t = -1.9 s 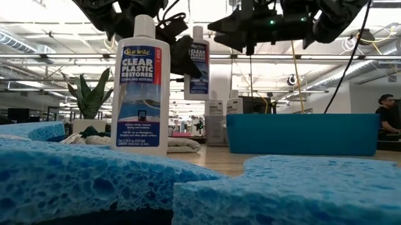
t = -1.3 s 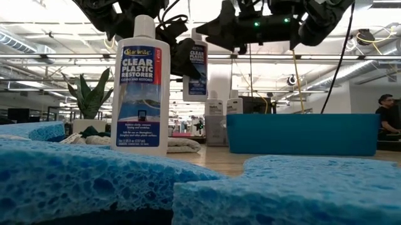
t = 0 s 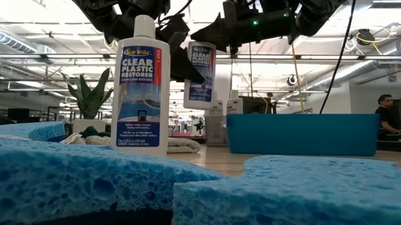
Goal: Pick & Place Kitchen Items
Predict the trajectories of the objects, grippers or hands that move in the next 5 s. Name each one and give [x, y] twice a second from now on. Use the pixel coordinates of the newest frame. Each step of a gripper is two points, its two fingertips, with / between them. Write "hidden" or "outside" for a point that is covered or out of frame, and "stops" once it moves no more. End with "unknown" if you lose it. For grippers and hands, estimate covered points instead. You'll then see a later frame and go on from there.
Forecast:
white plastic restorer bottle: [200, 72] [208, 70] [233, 73] [237, 94] [238, 109] [239, 113] [240, 116] stops
robot's left gripper: [201, 80]/[203, 78] [201, 79]/[204, 76] [197, 80]/[207, 74] [198, 79]/[208, 72] [198, 79]/[208, 73] [198, 79]/[208, 73] [198, 79]/[208, 73] [198, 79]/[208, 73] [198, 79]/[208, 73] [187, 57]/[193, 50] [126, 71]/[119, 54]
robot's right gripper: [199, 39]/[201, 43] [205, 35]/[206, 37] [232, 45]/[234, 46] [236, 71]/[238, 71] [236, 79]/[239, 80] [237, 86]/[240, 86] [237, 88]/[240, 88] [236, 87]/[241, 87] [238, 78]/[246, 79] [248, 68]/[256, 69] [249, 64]/[257, 66]

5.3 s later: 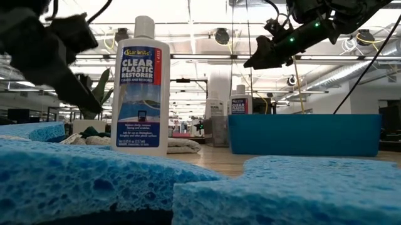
white plastic restorer bottle: [141, 92] [144, 93] [146, 95] [152, 87] [161, 51] [145, 50] [116, 65] [110, 75] [139, 81] [173, 85] [187, 70]
robot's left gripper: [104, 112]/[88, 97] [127, 124]/[106, 114] [149, 128]/[136, 122] [164, 108]/[160, 106] [172, 60]/[172, 54] [152, 63]/[154, 61] [116, 75]/[121, 73] [109, 81]/[115, 80] [146, 88]/[149, 85] [183, 92]/[185, 90] [193, 81]/[195, 78]
robot's right gripper: [248, 62]/[256, 64] [248, 62]/[256, 64] [248, 62]/[256, 64] [248, 62]/[256, 64] [248, 62]/[256, 64] [248, 62]/[256, 64] [248, 62]/[256, 63] [248, 61]/[256, 63] [242, 54]/[247, 59] [225, 46]/[227, 52] [208, 39]/[209, 46]

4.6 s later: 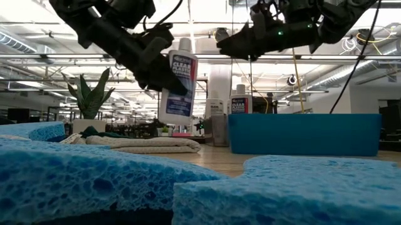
white plastic restorer bottle: [179, 85] [189, 67] [191, 63] [197, 71] [201, 69] [200, 71] [198, 73] [207, 77] [219, 80] [228, 87] [224, 105]
robot's left gripper: [185, 94]/[187, 91] [196, 75]/[198, 71] [198, 72]/[200, 67] [204, 80]/[206, 77] [207, 79]/[210, 75] [206, 80]/[209, 76] [204, 83]/[207, 80] [196, 87]/[204, 79] [195, 82]/[204, 71] stops
robot's right gripper: [221, 44]/[223, 49] [206, 34]/[206, 42] [203, 21]/[201, 32] [203, 23]/[202, 34] [203, 25]/[201, 36] [194, 31]/[194, 40] [196, 34]/[195, 38] [206, 29]/[205, 33] [228, 35]/[230, 37] [226, 58]/[229, 59] [220, 73]/[223, 73]

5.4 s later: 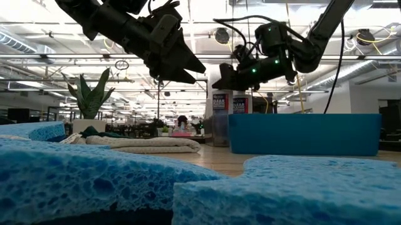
folded beige towel: [140, 146] [140, 146] [140, 146] [140, 146] [149, 146] [145, 147] stops
robot's left gripper: [196, 81]/[205, 70] [196, 81]/[205, 70] [194, 84]/[202, 75] [175, 108]/[180, 102] [174, 148]/[182, 143] [179, 140]/[176, 127] [138, 108]/[148, 107] [103, 119]/[116, 123] [97, 139]/[112, 136] [90, 150]/[100, 151] [94, 151]/[100, 151]
robot's right gripper: [220, 84]/[223, 84] [218, 83]/[224, 84] [220, 66]/[226, 67] [235, 36]/[239, 39] [241, 32]/[244, 36] stops

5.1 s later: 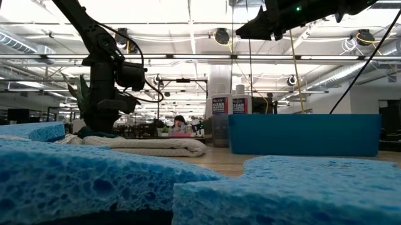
dark teal cloth: [96, 136] [115, 120] [133, 104] [152, 89] [169, 78] [174, 84] [196, 75] [224, 85] [254, 100] [284, 114] hidden
robot's left gripper: [95, 151]/[101, 151] [107, 149]/[107, 149] [132, 106]/[132, 106] [156, 75]/[156, 75] [167, 65]/[167, 65] [169, 72]/[169, 72] [163, 67]/[168, 68] [162, 65]/[169, 69] [161, 70]/[169, 73] [162, 72]/[171, 72] [165, 74]/[173, 71]
robot's right gripper: [240, 31]/[244, 34] [240, 31]/[244, 34] [238, 33]/[242, 37] [226, 34]/[229, 42] [190, 54]/[194, 66] [183, 67]/[185, 74] [202, 63]/[202, 63] [249, 54]/[249, 54] [274, 87]/[274, 87] [287, 106]/[288, 107] [282, 101]/[290, 104]

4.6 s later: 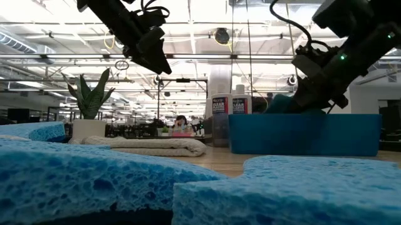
folded beige towel: [143, 147] [143, 147] [143, 147] [143, 147] [144, 147] [145, 148] [142, 149] [142, 149] [156, 148] [178, 149] [182, 152]
robot's left gripper: [162, 73]/[171, 72] [165, 74]/[173, 71] [165, 74]/[173, 71] [155, 107]/[151, 102] [160, 154]/[154, 157] [156, 131]/[148, 130] [87, 101]/[68, 85] [148, 97]/[134, 89] [153, 146]/[148, 150] [185, 156]/[179, 152] [198, 147]/[190, 135]
robot's right gripper: [288, 108]/[291, 109] [281, 97]/[289, 100] [280, 78]/[287, 81] [273, 65]/[276, 70] [272, 61]/[275, 66] [267, 49]/[269, 54] [266, 47]/[268, 51] [265, 45]/[268, 50] [265, 44]/[267, 49] [264, 40]/[265, 46] [253, 38]/[254, 43]

